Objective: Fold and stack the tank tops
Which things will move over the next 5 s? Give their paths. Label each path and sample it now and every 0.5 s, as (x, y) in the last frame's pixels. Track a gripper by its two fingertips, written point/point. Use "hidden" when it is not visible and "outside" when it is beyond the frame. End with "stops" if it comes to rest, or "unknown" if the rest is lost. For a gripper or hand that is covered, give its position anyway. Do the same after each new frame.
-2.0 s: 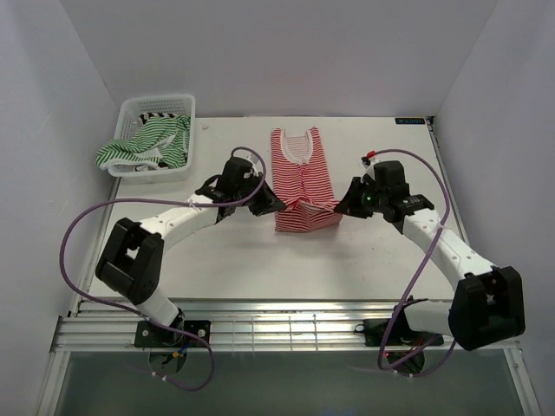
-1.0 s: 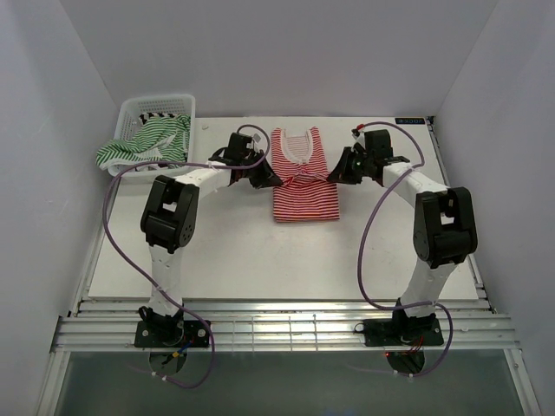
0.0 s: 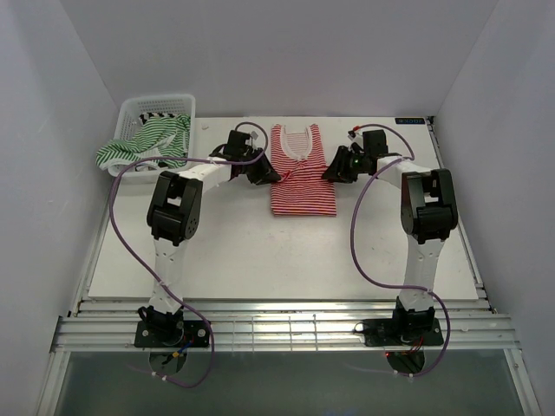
red-and-white striped tank top: (301, 172) (301, 172) (301, 172) (301, 172) (301, 175) (298, 188) (294, 199) (294, 198) (294, 191) (294, 185) (293, 181)
robot's left gripper: (276, 181)/(280, 178) (270, 180)/(287, 168) (264, 216)/(284, 206) (269, 216)/(283, 208) (278, 214)/(278, 214) (278, 229)/(278, 229) (279, 225)/(279, 225) (271, 209)/(271, 209) (267, 185)/(267, 185) (266, 171)/(266, 171) (264, 165)/(264, 165)
robot's right gripper: (322, 177)/(328, 179) (318, 166)/(333, 172) (324, 207)/(341, 213) (325, 210)/(340, 215) (333, 214)/(335, 215) (336, 222)/(336, 222) (343, 219)/(343, 219) (336, 194)/(336, 194) (330, 174)/(330, 174) (326, 157)/(326, 157) (321, 150)/(321, 150)

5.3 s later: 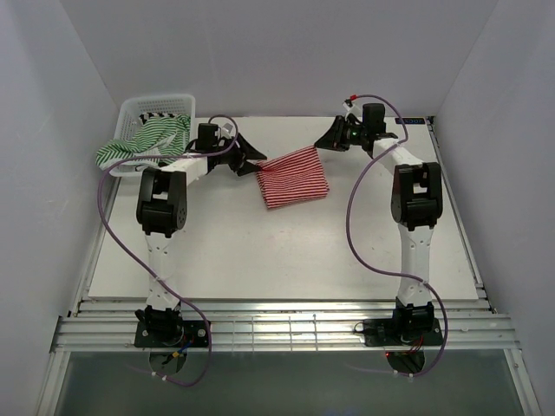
red-and-white striped tank top: (293, 178) (292, 178) (291, 178) (288, 176) (287, 175) (287, 175) (286, 175) (300, 170) (350, 153) (382, 136) (382, 140)
robot's left gripper: (260, 168)/(266, 158) (257, 161)/(270, 146) (269, 166)/(284, 154) (263, 161)/(279, 149) (263, 153)/(279, 142) (233, 143)/(255, 135) (222, 179)/(245, 169) (223, 179)/(246, 168) (229, 185)/(250, 175) (231, 180)/(253, 171) (236, 177)/(257, 168)
robot's right gripper: (314, 144)/(316, 145) (309, 152)/(322, 155) (302, 179)/(314, 180) (303, 188)/(315, 189) (306, 184)/(320, 185) (309, 163)/(328, 164) (304, 174)/(313, 176) (309, 174)/(309, 174) (372, 154)/(373, 154) (402, 132)/(402, 132) (399, 133)/(422, 128)

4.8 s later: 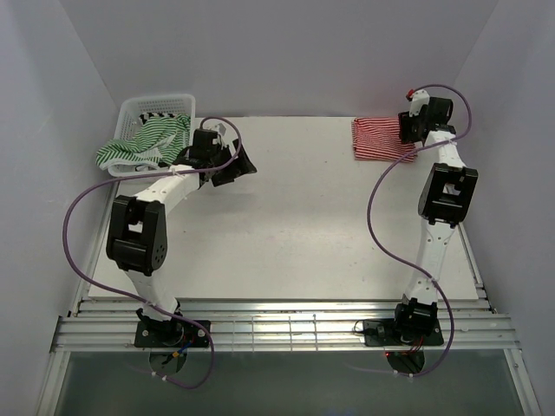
green-and-white striped tank top: (149, 145) (149, 145) (149, 145) (149, 145) (149, 145) (149, 145) (150, 144) (152, 141) (169, 118) (219, 111) (303, 229)
robot's left gripper: (235, 179)/(256, 170) (233, 172)/(255, 163) (217, 169)/(241, 160) (215, 176)/(239, 167) (211, 172)/(235, 162) (166, 135)/(189, 123) (147, 150)/(167, 138) (157, 140)/(157, 140) (142, 81)/(142, 81) (201, 77)/(201, 77) (249, 207)/(271, 205)
robot's right gripper: (401, 136)/(414, 133) (393, 133)/(416, 129) (368, 128)/(391, 120) (361, 149)/(381, 136) (364, 147)/(383, 133) (373, 102)/(401, 92) (349, 127)/(374, 118) (345, 128)/(369, 120) (347, 128)/(372, 121) (350, 140)/(376, 134) (356, 163)/(383, 160)

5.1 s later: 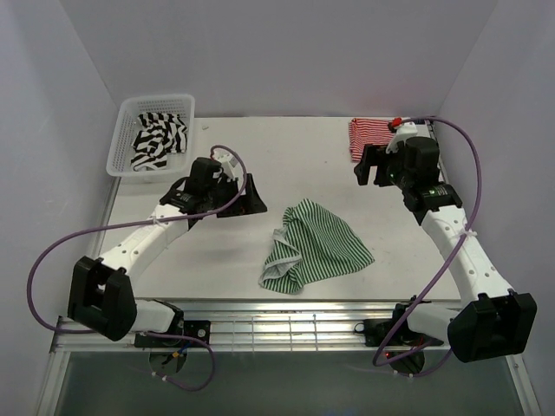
green-and-white striped tank top: (314, 246) (314, 246) (314, 246) (316, 245) (314, 246) (313, 238) (315, 190) (291, 182) (297, 136) (290, 144) (285, 228)
robot's left gripper: (244, 211)/(266, 208) (249, 274)/(271, 271) (257, 284)/(275, 282) (270, 283)/(270, 283) (266, 278)/(266, 278) (270, 264)/(270, 264) (251, 141)/(251, 141) (215, 126)/(215, 126) (223, 75)/(223, 75) (228, 193)/(230, 191) (216, 217)/(236, 202)
robot's right gripper: (356, 168)/(383, 166) (353, 238)/(378, 242) (358, 254)/(383, 261) (358, 254)/(383, 262) (353, 248)/(370, 253) (364, 246)/(364, 246) (402, 136)/(403, 136) (389, 130)/(389, 130) (381, 74)/(381, 74) (369, 186)/(371, 187) (358, 213)/(379, 219)

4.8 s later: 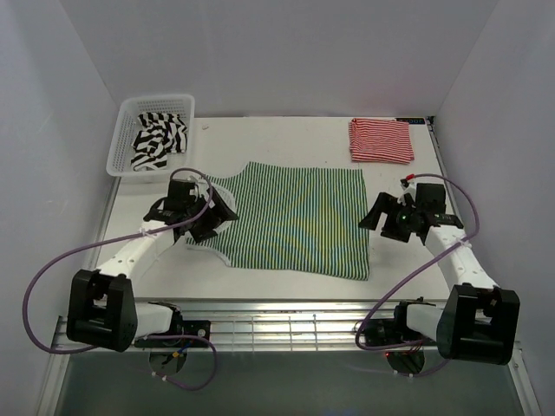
green-and-white striped tank top: (286, 220) (284, 237) (284, 223) (283, 209) (283, 205) (283, 205) (283, 205) (283, 205) (283, 205) (283, 199) (283, 195)
robot's left gripper: (217, 232)/(236, 216) (227, 217)/(248, 204) (225, 200)/(245, 186) (223, 192)/(243, 178) (216, 232)/(237, 217) (223, 255)/(239, 243) (235, 250)/(235, 250) (235, 250)/(235, 250) (235, 249)/(235, 249) (237, 227)/(237, 227) (236, 209)/(236, 209)
robot's right gripper: (360, 224)/(381, 232) (342, 222)/(362, 228) (335, 184)/(354, 190) (339, 171)/(359, 175) (356, 219)/(379, 226) (360, 232)/(383, 241) (359, 243)/(382, 253) (360, 252)/(370, 256) (364, 255)/(364, 255) (365, 236)/(365, 236) (366, 214)/(366, 214)

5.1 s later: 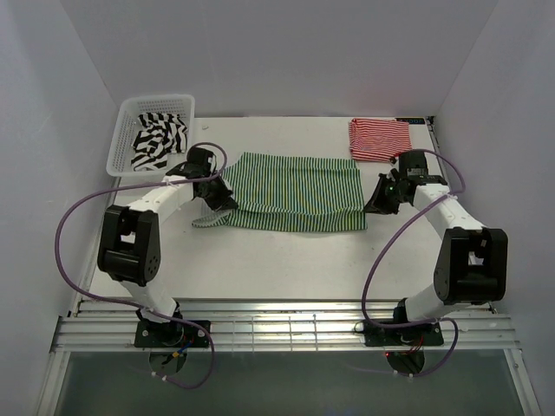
green-and-white striped tank top: (283, 194) (282, 192) (282, 192) (282, 192) (282, 192) (277, 195) (276, 203) stops
robot's left gripper: (237, 206)/(237, 206) (235, 203)/(239, 200) (229, 199)/(249, 184) (221, 207)/(242, 192) (200, 216)/(220, 200) (192, 220)/(212, 204) (190, 252)/(211, 235) (192, 191)/(213, 174) (212, 167)/(233, 156) (218, 171)/(232, 165) (229, 171)/(229, 171)
robot's right gripper: (365, 210)/(365, 210) (362, 203)/(362, 203) (347, 192)/(368, 200) (330, 209)/(350, 214) (330, 219)/(351, 223) (335, 220)/(356, 225) (339, 238)/(360, 241) (337, 174)/(359, 174) (323, 128)/(344, 124) (316, 137)/(335, 135) (315, 145)/(334, 145)

